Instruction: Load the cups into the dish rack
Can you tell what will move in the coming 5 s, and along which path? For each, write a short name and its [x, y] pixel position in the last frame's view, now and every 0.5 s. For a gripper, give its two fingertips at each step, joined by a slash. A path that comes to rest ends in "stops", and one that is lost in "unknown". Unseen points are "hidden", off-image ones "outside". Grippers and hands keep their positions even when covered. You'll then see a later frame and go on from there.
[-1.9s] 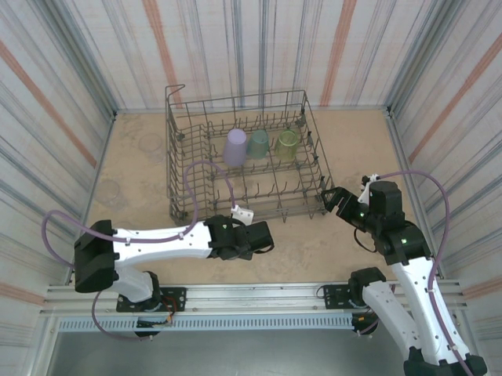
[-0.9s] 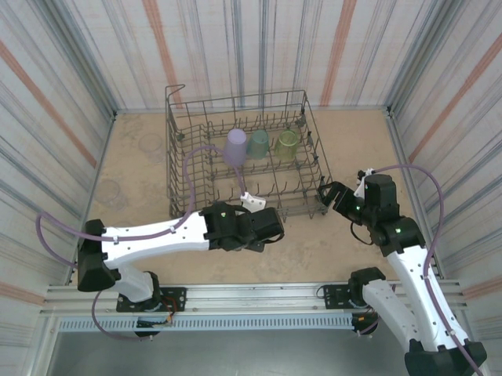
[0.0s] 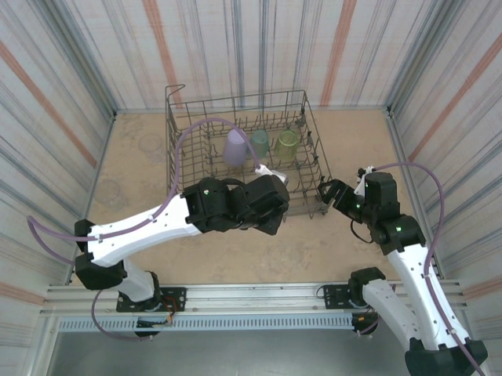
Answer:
pale frosted cup: hidden hidden hidden hidden [247, 141] [258, 136] [259, 135] [258, 138] [258, 141] [249, 146] [237, 151]
robot's left gripper: [274, 212]/[275, 213] [278, 190]/[280, 191] [273, 162]/[274, 162] [255, 142]/[256, 142] [244, 134]/[244, 134] [250, 129]/[250, 129] [249, 128]/[250, 128] [252, 132]/[252, 131] [253, 135]/[253, 132] [237, 143]/[240, 134] [187, 140]/[199, 127]
robot's right gripper: [320, 187]/[341, 200] [319, 184]/[340, 197] [314, 176]/[335, 189] [302, 161]/[319, 175] [289, 146]/[303, 160] [275, 140]/[285, 154] [269, 129]/[276, 144] [267, 122]/[272, 138] [266, 123]/[268, 134] [264, 125]/[270, 136] [242, 126]/[255, 132]

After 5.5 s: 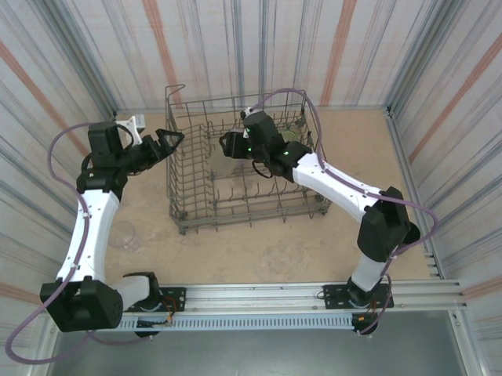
pale frosted cup: [225, 157] [224, 163] [222, 166] [221, 169] [222, 172] [223, 175] [224, 175] [231, 176] [239, 177] [245, 177] [245, 177]
wire dish rack: [247, 163] [247, 163] [247, 163] [247, 163] [247, 163] [247, 163] [247, 163] [254, 163] [262, 162] [267, 162] [267, 162]
robot's left gripper: [166, 149]/[182, 137] [155, 156]/[172, 143] [155, 158]/[172, 145] [155, 158]/[171, 145] [153, 159]/[170, 145] [153, 159]/[169, 145] [153, 158]/[169, 144] [151, 158]/[168, 144] [177, 163]/[199, 155] [181, 155]/[207, 148] [172, 139]/[199, 131]
robot's right gripper: [222, 140]/[240, 141] [215, 146]/[234, 143] [210, 151]/[229, 146] [209, 155]/[227, 150] [208, 159]/[230, 153] [204, 159]/[231, 153] [207, 148]/[236, 143] [252, 154]/[283, 153] [331, 165]/[361, 177] [354, 180]/[382, 197] [379, 185]/[402, 208]

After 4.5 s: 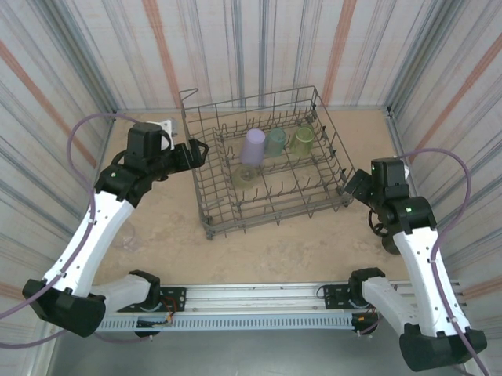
black mug: [398, 237] [398, 237] [398, 237] [398, 237] [397, 236] [388, 233] [370, 229] [356, 226] stops
robot's left gripper: [180, 155]/[206, 148] [172, 139]/[199, 131] [198, 144]/[224, 139] [210, 145]/[236, 142] [212, 145]/[238, 142] [210, 144]/[236, 142] [208, 147]/[234, 145] [217, 153]/[243, 152] [236, 162]/[262, 165] [282, 170]/[311, 182] [331, 177]/[360, 195]
robot's right gripper: [354, 180]/[382, 197] [379, 185]/[402, 208] [389, 194]/[406, 217] [389, 200]/[403, 218] [389, 214]/[397, 225] [389, 218]/[390, 220] [356, 213]/[358, 214] [345, 215]/[354, 220] [352, 197]/[368, 208] [383, 181]/[405, 206] [417, 161]/[433, 191]

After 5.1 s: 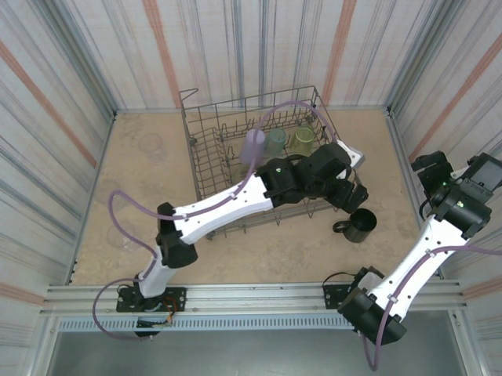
robot's left gripper: [336, 180]/[364, 197] [350, 206]/[373, 222] [361, 220]/[379, 233] [366, 214]/[380, 226] [367, 219]/[378, 231] [364, 225]/[371, 232] [368, 226]/[369, 227] [366, 225]/[367, 226] [365, 225]/[365, 225] [365, 231]/[365, 231] [354, 226]/[365, 240]
robot's right gripper: [419, 159]/[433, 189] [416, 158]/[426, 187] [411, 159]/[422, 187] [410, 159]/[422, 187] [409, 158]/[422, 187] [409, 158]/[421, 186] [409, 158]/[421, 186] [407, 158]/[419, 185] [404, 156]/[414, 183] stops

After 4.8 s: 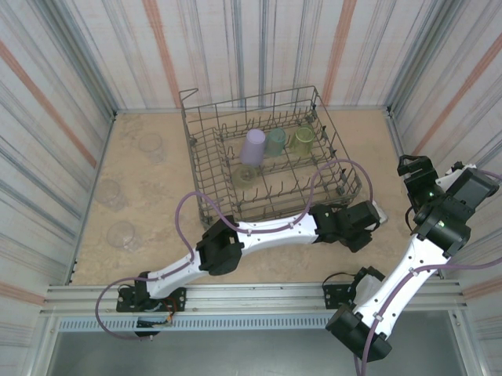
black mug: hidden hidden hidden hidden hidden hidden [276, 139] [259, 138] [255, 134] [265, 129] [268, 126]
robot's left gripper: [360, 230]/[365, 236] [354, 225]/[365, 241] [351, 236]/[352, 238] [350, 235]/[351, 238] [361, 217]/[362, 220] [349, 198]/[351, 201] [301, 156]/[303, 157] [261, 138]/[263, 138] [258, 127]/[259, 127] [268, 122]/[268, 121] [271, 119]/[271, 118]
robot's right gripper: [402, 158]/[413, 185] [402, 158]/[413, 185] [402, 158]/[413, 185] [401, 158]/[412, 185] [404, 148]/[412, 175] [412, 138]/[411, 166] [384, 142]/[385, 166] [324, 133]/[334, 151] [296, 132]/[306, 144] [281, 132]/[290, 140] [279, 126]/[285, 135]

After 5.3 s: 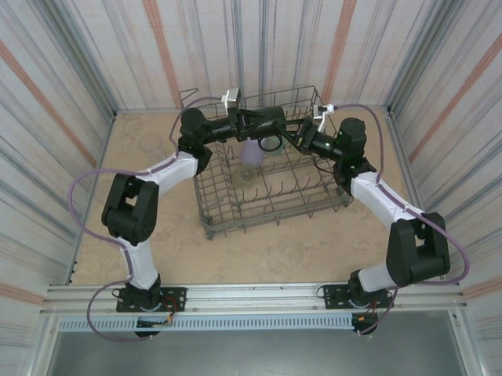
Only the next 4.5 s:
black mug: [267, 125] [268, 126] [271, 128] [272, 129] [274, 132] [280, 138] [286, 144] [289, 149] [287, 152] [286, 156]
robot's left gripper: [269, 117]/[269, 116] [270, 118]/[269, 117] [275, 122]/[274, 121] [275, 121]/[274, 121] [276, 124]/[274, 119] [272, 135]/[273, 123] [255, 136]/[259, 123] [223, 138]/[234, 128] [194, 150]/[208, 140] [190, 157]/[204, 146]
robot's right gripper: [277, 124]/[283, 133] [273, 119]/[277, 131] [275, 111]/[278, 126] [276, 111]/[278, 124] [278, 115]/[282, 129] [291, 117]/[294, 132] [295, 127]/[304, 141] [280, 130]/[298, 140] [270, 142]/[293, 147] [275, 139]/[300, 142]

